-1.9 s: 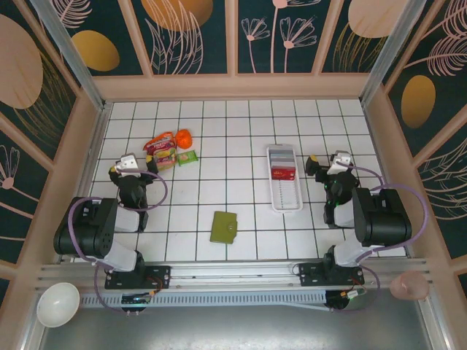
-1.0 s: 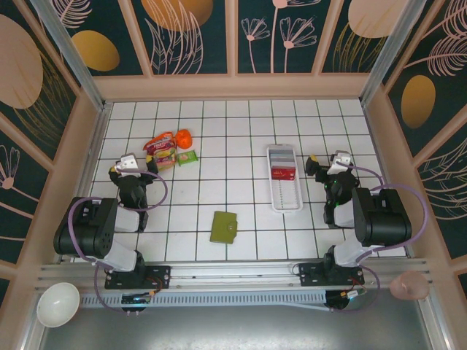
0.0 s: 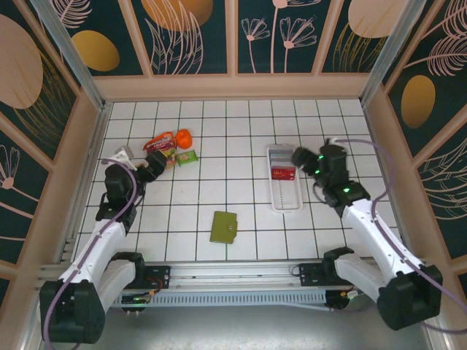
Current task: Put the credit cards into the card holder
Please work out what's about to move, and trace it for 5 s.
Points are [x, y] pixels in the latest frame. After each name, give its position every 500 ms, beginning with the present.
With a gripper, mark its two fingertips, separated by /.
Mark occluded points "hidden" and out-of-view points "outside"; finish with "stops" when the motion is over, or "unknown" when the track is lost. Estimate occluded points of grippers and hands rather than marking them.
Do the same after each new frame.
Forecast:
olive green card holder: [224, 227] [224, 227] [224, 227] [224, 227] [224, 227] [226, 228] [229, 227] [231, 223] [229, 212] [228, 201] [227, 194]
robot's left gripper: [145, 163]/[160, 152] [190, 204]/[204, 200] [204, 225]/[215, 222] [211, 232]/[220, 230] [209, 232]/[220, 230] [213, 233]/[221, 231] [219, 230]/[224, 229] [224, 226]/[225, 225] [221, 205]/[222, 205] [220, 200]/[221, 199] [221, 197]/[222, 197]
robot's right gripper: [299, 152]/[319, 163] [238, 212]/[253, 215] [235, 218]/[237, 219] [235, 218]/[236, 218] [235, 218]/[236, 218] [236, 218]/[237, 218] [240, 219]/[241, 219] [240, 217]/[241, 217] [240, 190]/[252, 192] [236, 189]/[245, 189] [229, 194]/[238, 194]

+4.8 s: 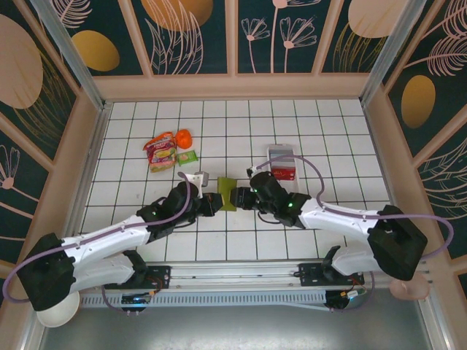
olive green card holder: [227, 194] [226, 193] [225, 193] [224, 194] [223, 196] [221, 198] [223, 198] [227, 200] [229, 206] stops
robot's left gripper: [221, 198]/[222, 198] [221, 197]/[222, 197] [221, 197]/[222, 197] [220, 198]/[221, 198] [219, 200]/[221, 200] [220, 203]/[221, 202] [218, 202]/[219, 202] [221, 203]/[222, 203] [214, 213]/[223, 211] [207, 209]/[228, 206] [208, 208]/[228, 206]
robot's right gripper: [232, 195]/[241, 195] [228, 194]/[237, 194] [228, 194]/[235, 194] [230, 195]/[234, 195] [228, 197]/[231, 197] [228, 199]/[233, 199] [231, 197]/[232, 197] [245, 198]/[246, 199] [243, 205]/[243, 205] stops

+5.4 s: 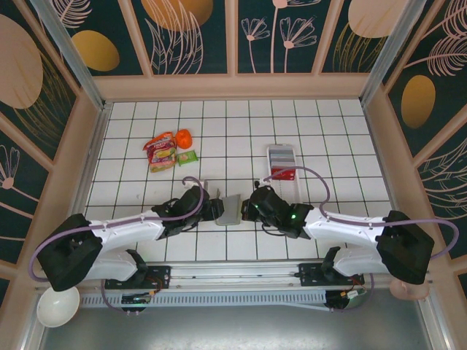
robot's left gripper: [208, 207]/[220, 205] [208, 211]/[210, 211] [210, 211]/[211, 211] [208, 214]/[211, 213] [201, 215]/[207, 214] [196, 220]/[198, 219] stops
robot's right gripper: [244, 206]/[244, 206] [248, 207]/[256, 207] [227, 195]/[236, 195] [224, 203]/[234, 204] [223, 209]/[233, 209] [217, 209]/[227, 210] [211, 208]/[222, 209] [207, 206]/[217, 207] [199, 202]/[208, 204] [196, 206]/[205, 208] [191, 202]/[199, 204]

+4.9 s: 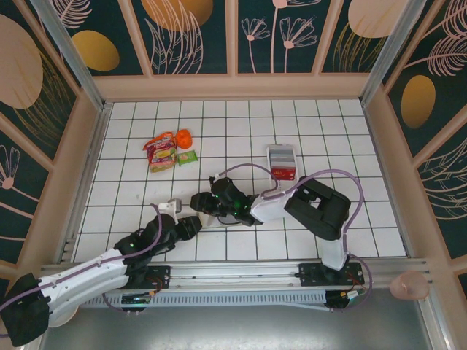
robot's left gripper: [195, 221]/[201, 219] [195, 222]/[203, 220] [191, 222]/[201, 220] [192, 222]/[202, 220] [192, 221]/[202, 219] [189, 219]/[199, 216] [175, 214]/[186, 210] [175, 198]/[178, 196] [197, 182]/[198, 182] [205, 192]/[206, 192] [207, 195]/[208, 195]
robot's right gripper: [192, 203]/[200, 205] [183, 189]/[191, 192] [187, 169]/[197, 170] [220, 202]/[241, 206] [212, 211]/[233, 215] [204, 208]/[224, 213] [194, 205]/[211, 212] [194, 206]/[210, 213] [195, 208]/[209, 214] stops

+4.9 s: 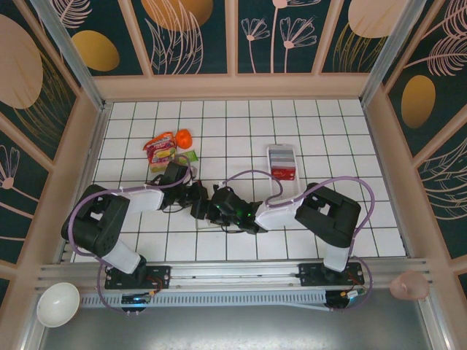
robot's left gripper: [207, 196]/[207, 196] [210, 198]/[211, 198] [209, 202]/[210, 202] [209, 202]/[209, 202] [208, 202]/[209, 202] [204, 204]/[204, 204] [200, 214]/[200, 214] [202, 214]/[202, 214] [200, 213]/[200, 213] [200, 211]/[201, 211] [207, 202]/[207, 202]
robot's right gripper: [193, 210]/[208, 214] [192, 211]/[208, 215] [188, 212]/[205, 214] [205, 205]/[219, 205] [216, 209]/[224, 209] [209, 219]/[209, 219] [204, 222]/[205, 222] [219, 200]/[232, 200] [232, 196]/[247, 195] [237, 198]/[238, 198] [241, 199]/[241, 199]

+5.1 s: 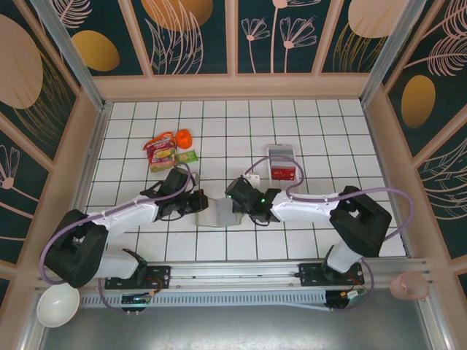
red credit card: [283, 174] [283, 174] [283, 174] [283, 174] [283, 174] [283, 174] [283, 174] [284, 174] [283, 172] [272, 170] [262, 169]
robot's right gripper: [243, 200]/[243, 200] [237, 194]/[249, 193] [251, 176]/[263, 157] [280, 176]/[284, 153] [284, 178]/[283, 157] [280, 175]/[278, 155] [280, 171]/[279, 159] [282, 168]/[281, 164] [282, 167]/[282, 166] [282, 172]/[282, 172] [274, 166]/[274, 165]

